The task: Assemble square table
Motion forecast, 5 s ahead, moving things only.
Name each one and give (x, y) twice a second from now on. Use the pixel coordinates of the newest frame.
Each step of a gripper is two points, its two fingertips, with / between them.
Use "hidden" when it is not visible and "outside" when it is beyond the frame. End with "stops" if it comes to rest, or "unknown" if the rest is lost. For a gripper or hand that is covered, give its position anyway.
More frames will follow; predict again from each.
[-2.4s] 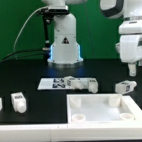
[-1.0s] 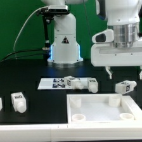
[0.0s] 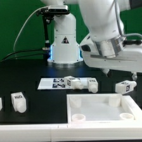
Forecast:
white table leg with tags: (125, 87) (125, 87) (125, 87) (125, 87) (125, 87) (124, 86) (122, 84) (121, 77) (119, 75) (116, 74) (119, 76)
gripper: (112, 76)/(132, 79) (109, 82)/(129, 83) (108, 83)/(127, 84) (113, 82)/(133, 83) (112, 83)/(130, 87) (113, 84)/(129, 89) (117, 83)/(124, 85) (114, 72)/(123, 72) (109, 54)/(120, 52) (107, 63)/(119, 61) (109, 65)/(121, 63)

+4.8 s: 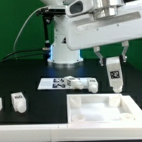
white table leg with tags: (115, 74) (130, 77) (121, 81) (119, 85) (124, 92) (128, 98) (129, 100) (129, 101) stops
gripper: (108, 64)/(120, 62) (123, 66)/(135, 64) (119, 67)/(131, 66) (113, 72)/(125, 71) (118, 81)/(131, 80) (123, 86)/(135, 85) (123, 90)/(135, 90) (120, 91)/(137, 90) (117, 91)/outside (121, 95)/outside (124, 95)/(138, 95)

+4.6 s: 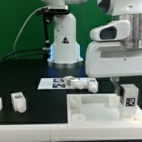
gripper: (124, 95)/outside (124, 94)/(137, 95) (121, 93)/(129, 97) (120, 91)/(132, 97) (119, 89)/outside (120, 92)/outside (126, 91)/(139, 92) (125, 90)/(133, 94) (124, 90)/(135, 95) (120, 91)/outside (114, 97)/outside

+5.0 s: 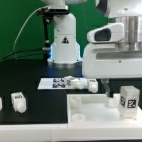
gripper: (114, 97)/outside (122, 96)/(136, 97) (120, 96)/(130, 99) (121, 95)/(125, 99) (121, 92)/outside (120, 94)/outside (126, 95)/(140, 96) (128, 95)/(137, 99) (131, 96)/(136, 100) (121, 96)/outside (117, 97)/outside

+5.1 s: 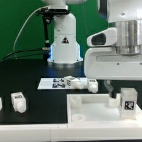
gripper: (118, 97)/outside (123, 98)/(135, 100) (128, 97)/(133, 101) (128, 96)/(134, 102) (124, 94)/outside (115, 99)/outside (122, 99)/(136, 100) (120, 97)/(128, 100) (121, 96)/(125, 100) (124, 95)/(121, 99) (130, 83)/(126, 92)

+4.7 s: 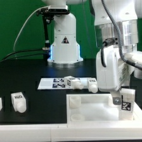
gripper: (125, 94)/(121, 101) (131, 83)/(126, 91) (126, 78)/(126, 86) (119, 70)/(129, 75) (109, 68)/(128, 71) (105, 68)/(129, 69) (96, 74)/(119, 74) (92, 78)/(113, 75) (87, 80)/(108, 78) (82, 85)/(102, 84) (86, 85)/(106, 84)

